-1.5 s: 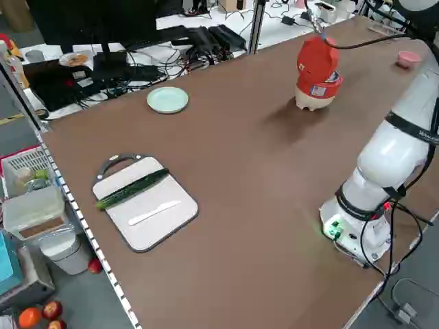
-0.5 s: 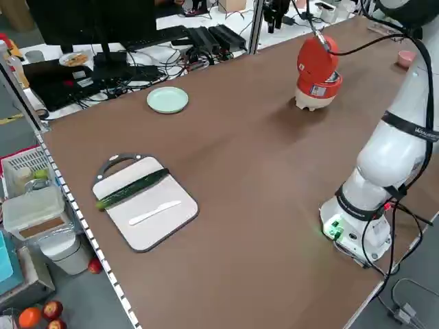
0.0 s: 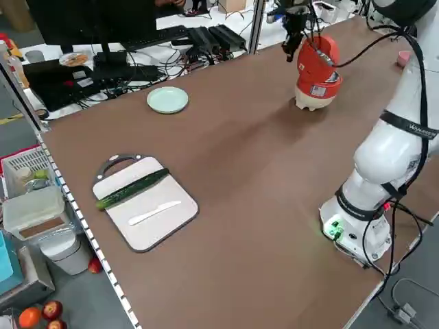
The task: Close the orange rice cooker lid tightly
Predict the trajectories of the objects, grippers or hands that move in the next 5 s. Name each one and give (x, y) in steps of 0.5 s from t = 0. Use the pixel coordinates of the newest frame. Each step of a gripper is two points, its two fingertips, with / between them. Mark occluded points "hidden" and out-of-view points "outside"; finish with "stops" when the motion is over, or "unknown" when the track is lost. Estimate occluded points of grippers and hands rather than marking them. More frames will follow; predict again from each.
orange rice cooker lid: (318, 58) (320, 61) (323, 63) (324, 66) stops
black robot gripper: (289, 62)/(291, 60) (304, 63)/(306, 61) (319, 65)/(321, 63) (323, 66)/(325, 65) (320, 67)/(322, 66) (328, 67)/(325, 64) (337, 68)/(329, 61) (342, 71)/(331, 62) (342, 78)/(332, 69) (342, 82)/(332, 73) (342, 84)/(333, 76)

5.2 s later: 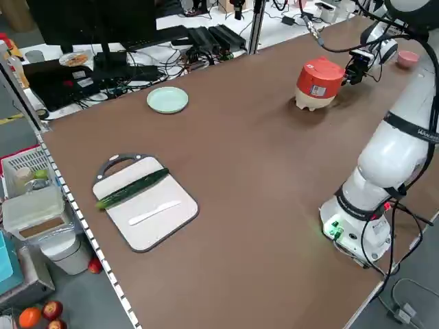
black robot gripper: (342, 85)/(333, 77) (341, 84)/(335, 79) (340, 84)/(337, 81) (339, 84)/(336, 82) (339, 84)/(336, 81) (338, 84)/(336, 81) (338, 83)/(335, 81) (338, 81)/(334, 77) (339, 69)/(330, 62) (340, 57)/(327, 47) (342, 42)/(334, 35)

